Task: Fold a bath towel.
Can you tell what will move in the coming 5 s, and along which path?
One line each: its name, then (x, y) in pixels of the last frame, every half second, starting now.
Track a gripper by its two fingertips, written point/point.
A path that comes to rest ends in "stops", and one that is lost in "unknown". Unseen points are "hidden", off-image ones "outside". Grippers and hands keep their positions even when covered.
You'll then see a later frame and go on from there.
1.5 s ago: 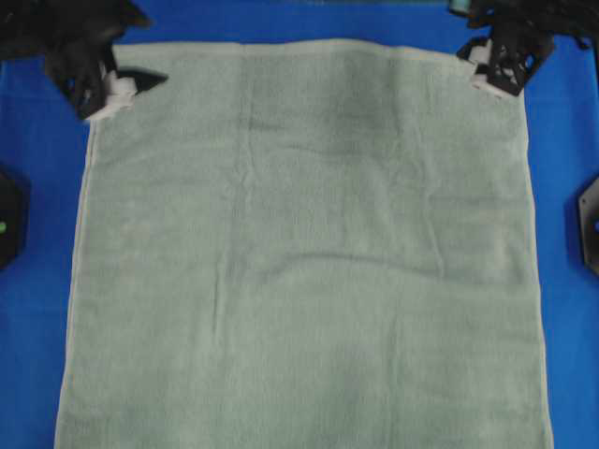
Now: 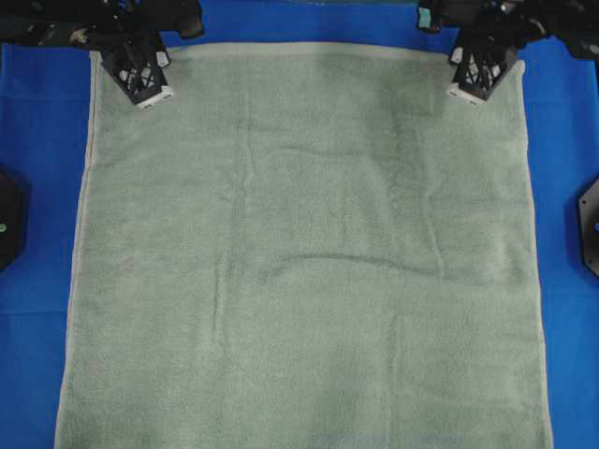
pale green bath towel: (306, 254) (306, 265) (306, 276) (305, 312) (304, 351) (304, 359) stops
robot's left gripper: (171, 60)/(174, 68) (169, 12)/(172, 21) (175, 95)/(177, 104) (161, 296)/(162, 305) outside outside (140, 407)/outside (129, 277)/(134, 342) (123, 231)/(133, 290) (127, 224)/(139, 274) (140, 252)/(142, 262)
robot's right gripper: (465, 67)/(471, 51) (485, 23)/(494, 4) (470, 113)/(476, 95) (480, 315)/(483, 296) outside outside outside/(496, 437) (497, 342)/(517, 287) (501, 279)/(523, 228) (506, 272)/(527, 226) (504, 267)/(512, 248)

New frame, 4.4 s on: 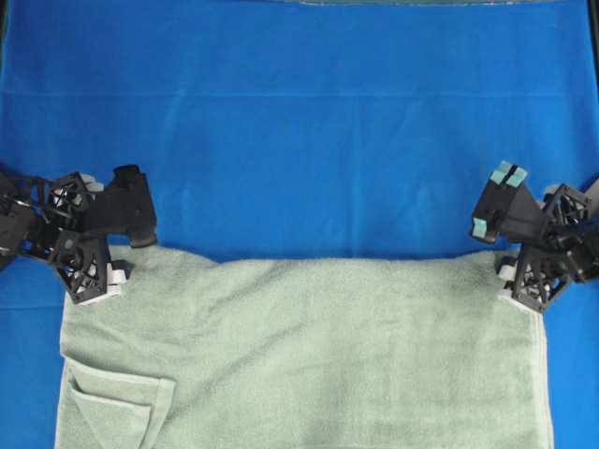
pale green bath towel: (304, 359) (304, 359) (303, 342) (310, 287) (329, 220) (351, 201) (410, 244) (382, 267) (325, 257) (315, 252) (314, 252)
robot's left gripper: (122, 220)/(134, 271) (140, 248)/(144, 265) (128, 233)/(131, 244) (83, 203)/(88, 217) (119, 325)/(118, 341) (191, 423)/(188, 443) outside (214, 430)/outside (127, 306)/(128, 319) (119, 271)/(128, 310) (97, 242)/(109, 300)
robot's right gripper: (505, 271)/(526, 225) (506, 265)/(514, 246) (503, 247)/(513, 227) (516, 191)/(526, 166) (520, 6)/outside outside outside (530, 28)/(555, 8) (426, 22)/(443, 4) (414, 37)/outside (478, 110)/(519, 65)

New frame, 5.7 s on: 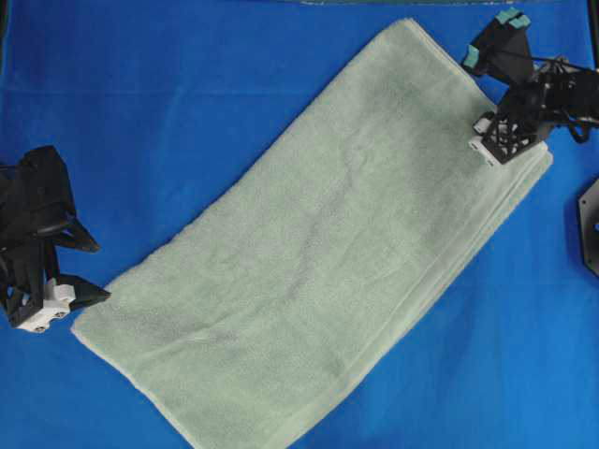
pale green bath towel: (314, 251) (311, 252) (308, 254) (292, 266) (262, 288) stops
robot's left gripper: (101, 242)/(114, 300) (101, 242)/(114, 300) (102, 243)/(115, 301) (105, 245)/(118, 303) (106, 246)/(118, 303) (106, 245)/(118, 304) (135, 273)/(112, 343) (166, 355)/(119, 398) (201, 370)/(155, 404) (208, 369)/(186, 393) (198, 368)/(188, 379)
robot's right gripper: (485, 134)/(521, 96) (490, 135)/(508, 117) (485, 146)/(504, 128) (385, 222)/(398, 197) (318, 309)/(326, 281) (314, 312)/(323, 283) (308, 339)/(323, 276) (339, 293)/(359, 233) (349, 273)/(373, 216) (360, 270)/(383, 212) (364, 281)/(385, 222)

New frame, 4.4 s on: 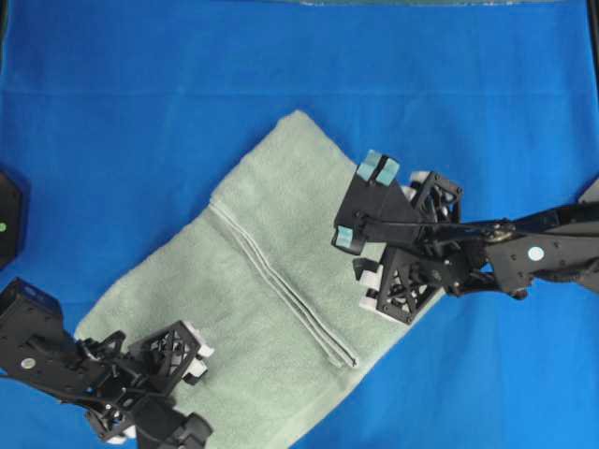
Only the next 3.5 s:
pale green bath towel: (262, 288) (262, 288) (265, 288) (295, 264) (326, 240) (336, 238) (342, 240) (343, 240)
robot's left gripper: (212, 369)/(177, 403) (200, 369)/(190, 381) (193, 368)/(181, 380) (293, 261)/(279, 270) (399, 215)/(385, 222) (412, 206)/(389, 226) (408, 151)/(378, 213) (314, 131)/(299, 218)
robot's right gripper: (359, 269)/(382, 211) (362, 279)/(383, 220) (388, 272)/(411, 212) (418, 277)/(438, 215) (431, 280)/(450, 218) (432, 280)/(450, 217) (439, 273)/(457, 208) (447, 248)/(463, 175)

